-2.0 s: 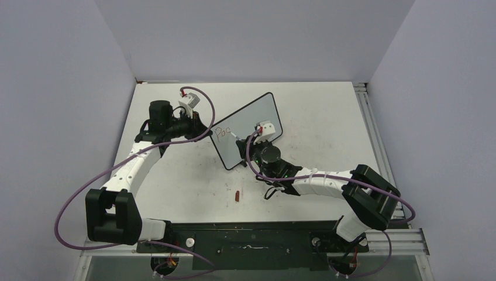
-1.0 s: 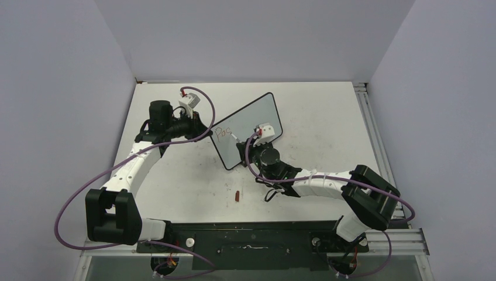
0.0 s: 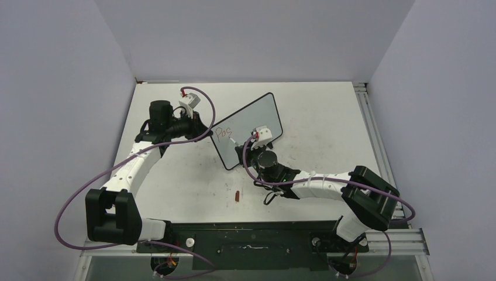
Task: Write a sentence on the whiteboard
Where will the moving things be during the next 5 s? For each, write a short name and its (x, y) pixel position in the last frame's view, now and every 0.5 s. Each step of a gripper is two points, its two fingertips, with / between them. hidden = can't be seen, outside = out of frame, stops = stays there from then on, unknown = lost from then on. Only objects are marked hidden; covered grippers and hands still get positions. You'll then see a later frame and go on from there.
white marker pen: (236, 144) (245, 139) (248, 135) (246, 133) (243, 131) (241, 131) (241, 134) (241, 137) (242, 138) (243, 134) (243, 131)
robot's right gripper: (237, 147)/(240, 146) (244, 142)/(247, 141) (250, 136)/(254, 135) (244, 135)/(248, 134) (241, 133)/(245, 131) (240, 133)/(243, 132) (240, 135)/(243, 134) (241, 139)/(244, 138) (241, 142)/(245, 140) (242, 136)/(245, 135) (242, 134)/(246, 133)

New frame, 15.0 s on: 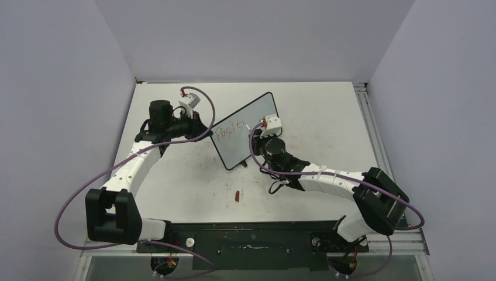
white marker pen: (252, 132) (249, 128) (248, 129) (251, 128) (255, 127) (258, 126) (263, 125) (258, 128) (254, 127) stops
robot's right gripper: (251, 135)/(254, 134) (248, 130)/(252, 129) (247, 132)/(251, 131) (247, 132)/(251, 131) (253, 129)/(257, 128) (257, 128)/(261, 127) (262, 128)/(266, 127) (258, 131)/(261, 130) (253, 129)/(256, 128) (252, 128)/(255, 127) (253, 133)/(257, 132)

